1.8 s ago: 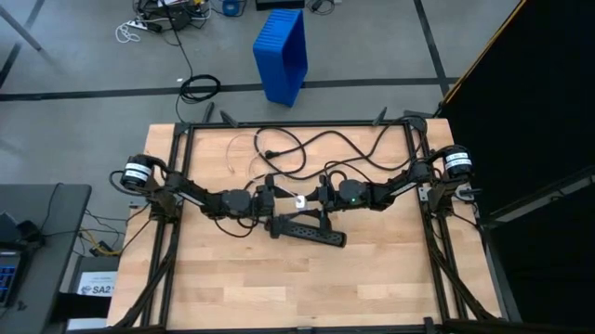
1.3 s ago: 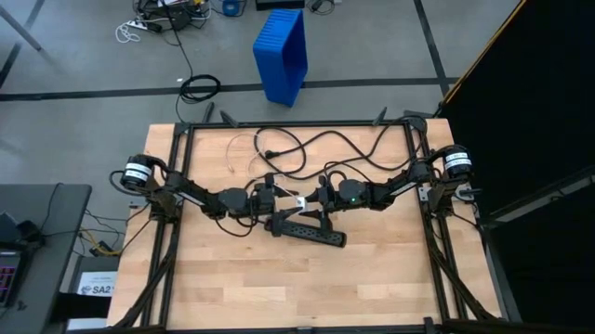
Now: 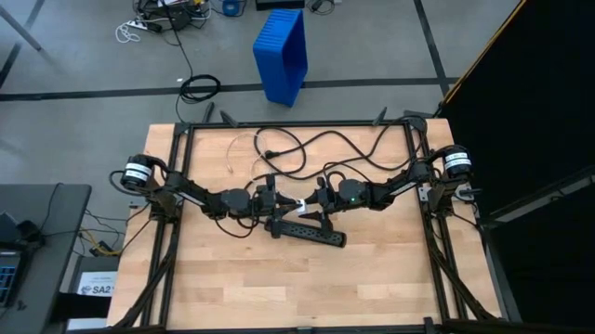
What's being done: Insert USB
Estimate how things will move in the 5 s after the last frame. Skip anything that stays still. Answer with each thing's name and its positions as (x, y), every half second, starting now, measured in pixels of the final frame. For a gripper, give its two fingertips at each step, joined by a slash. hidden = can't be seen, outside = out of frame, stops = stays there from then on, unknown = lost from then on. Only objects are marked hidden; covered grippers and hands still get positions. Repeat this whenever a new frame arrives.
white USB charger block: (301, 206) (301, 206) (301, 207) (300, 206) (299, 204) (299, 204) hidden hidden hidden hidden (354, 202)
robot's right gripper: (299, 215)/(298, 207) (298, 214)/(298, 204) (296, 213)/(296, 203) (297, 213)/(297, 205) (298, 212)/(297, 204) (298, 214)/(298, 206) (301, 216)/(301, 208) (309, 208)/(309, 200) (341, 206)/(343, 199) (350, 208)/(352, 201) (343, 212)/(347, 196)

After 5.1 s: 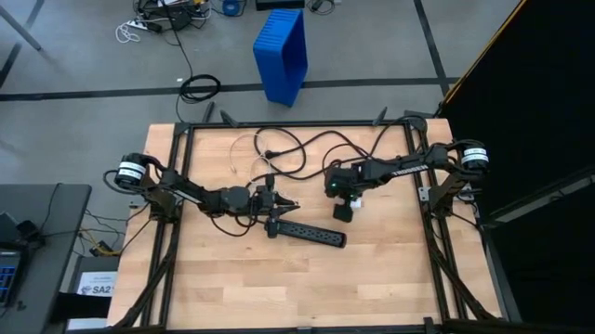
robot's left gripper: (299, 204)/(299, 204) (297, 206)/(297, 206) (297, 206)/(297, 206) (297, 210)/(297, 211) (295, 202)/(296, 208) (295, 201)/(296, 209) (280, 193)/(283, 207) (288, 208)/(287, 223) (252, 172)/(252, 173) (229, 168)/(229, 168) (234, 178)/(234, 178)
robot's right gripper: (336, 211)/(340, 196) (304, 209)/(304, 198) (292, 204)/(292, 197) (294, 201)/(294, 201) (300, 190)/(300, 190) (300, 193)/(300, 190) (300, 193)/(300, 190) (300, 198)/(300, 196) (334, 172)/(334, 172) (369, 167)/(369, 167) (369, 174)/(369, 174)

